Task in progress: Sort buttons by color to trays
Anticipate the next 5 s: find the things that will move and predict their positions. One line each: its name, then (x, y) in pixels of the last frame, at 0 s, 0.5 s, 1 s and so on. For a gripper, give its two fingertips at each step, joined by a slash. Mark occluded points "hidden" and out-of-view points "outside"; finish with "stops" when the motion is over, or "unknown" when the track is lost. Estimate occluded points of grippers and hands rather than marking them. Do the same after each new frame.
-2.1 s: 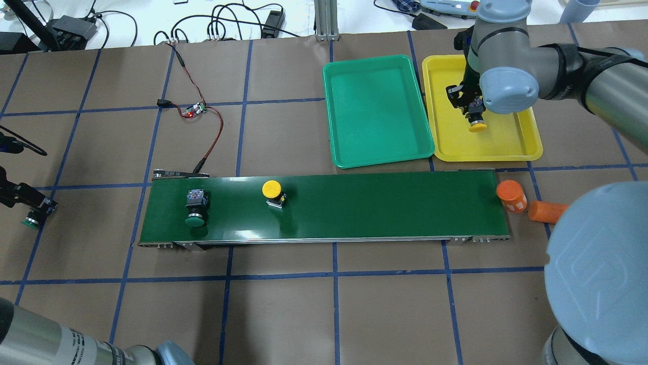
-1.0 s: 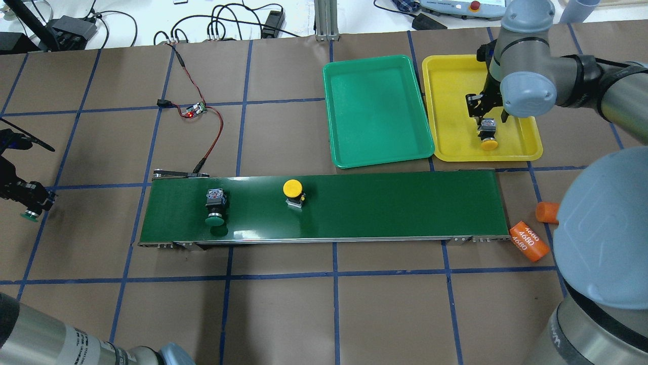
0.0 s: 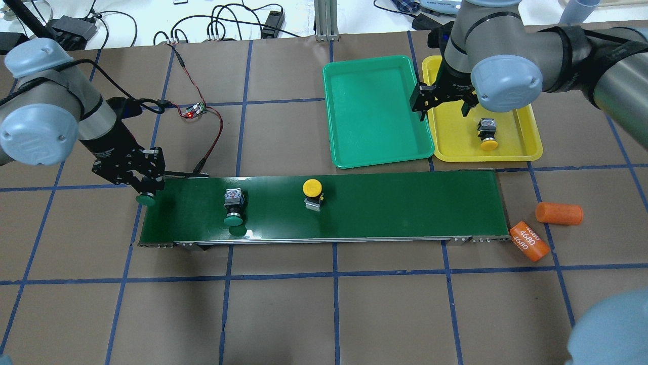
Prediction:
yellow push button: (313, 194) (324, 194) (333, 194) (343, 193) (352, 192) (366, 182) (398, 142) (447, 99) (463, 94) (471, 115) (471, 115)
green push button: (234, 207) (244, 207) (253, 206) (263, 206) (272, 206) (281, 206) (291, 205) (300, 205) (310, 205) (319, 205) (328, 205)
green push button: (148, 189) (167, 198) (176, 198) (187, 198) (195, 198) (204, 198) (214, 198) (223, 197) (233, 197) (241, 197) (250, 197)
robot's left gripper: (145, 190)/(162, 187) (162, 200)/(179, 197) (147, 190)/(179, 185) (102, 147)/(146, 141) (115, 130)/(163, 127) (123, 124)/(173, 121) (101, 122)/(153, 115) (113, 126)/(164, 120) stops
robot's right gripper: (423, 117)/(462, 113) (379, 143)/(421, 144) (343, 166)/(385, 169) (327, 179)/(369, 183) (331, 187)/(370, 191) (359, 181)/(376, 182) (388, 143)/(405, 143) (440, 98)/(456, 96) (456, 93)/(472, 91) (453, 100)/(492, 95) (440, 115)/(481, 111)

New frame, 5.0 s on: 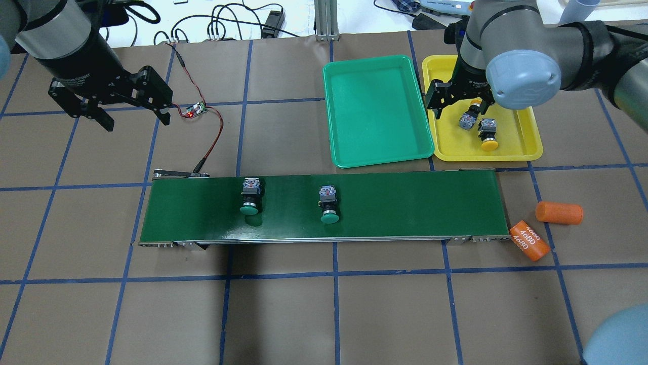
green push button: (328, 205) (338, 204) (346, 204) (356, 204) (365, 204) (374, 203) (381, 190) (389, 141) (385, 122) (382, 128) hidden
green push button: (250, 197) (259, 196) (268, 196) (277, 196) (286, 196) (295, 196) (304, 195) (314, 195) (322, 195) (332, 194) (342, 194)
robot's right gripper: (441, 114)/(482, 110) (397, 148)/(440, 145) (361, 177)/(403, 175) (358, 189)/(398, 187) (351, 194)/(390, 193) (355, 197)/(389, 196) (370, 188)/(387, 187) (381, 136)/(398, 136) (377, 114)/(392, 114) (370, 115)/(402, 115) (372, 139)/(412, 140)

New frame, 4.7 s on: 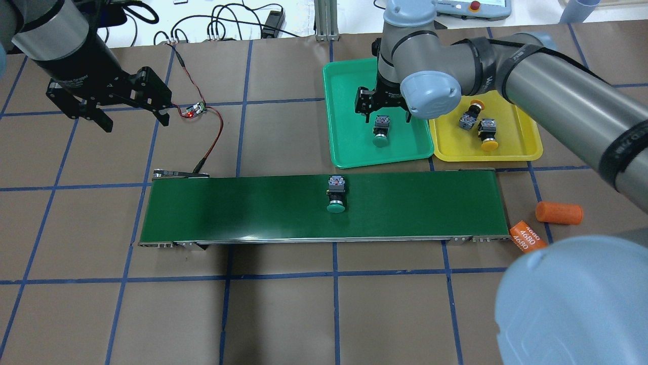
green push button: (336, 194) (346, 194) (355, 194) (365, 194) (371, 172) (399, 115) (404, 107) (400, 118) stops
robot's left gripper: (114, 128)/(165, 122) (113, 127)/(165, 121) (118, 131)/(168, 125) (130, 139)/(178, 129) (135, 131)/(182, 123) (127, 119)/(175, 111) (116, 111)/(166, 103) (110, 106)/(161, 98) (104, 107)/(156, 98) (103, 106)/(155, 97) (100, 104)/(152, 95)
robot's right gripper: (370, 119)/(407, 119) (369, 163)/(410, 165) (347, 188)/(386, 192) (345, 194)/(382, 197) (361, 180)/(379, 182) (389, 119)/(406, 119) (397, 106)/(412, 106) (390, 106)/(422, 106) (398, 99)/(438, 100) (423, 116)/(475, 117) (436, 153)/(492, 149)

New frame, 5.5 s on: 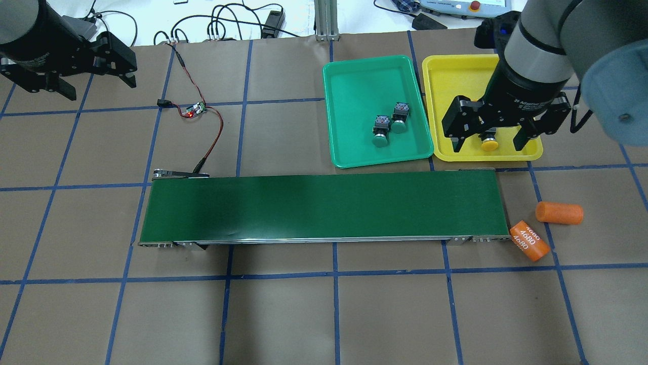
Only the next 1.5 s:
robot's left gripper: (79, 95)/(133, 83) (97, 112)/(148, 98) (99, 116)/(148, 102) (96, 123)/(144, 108)

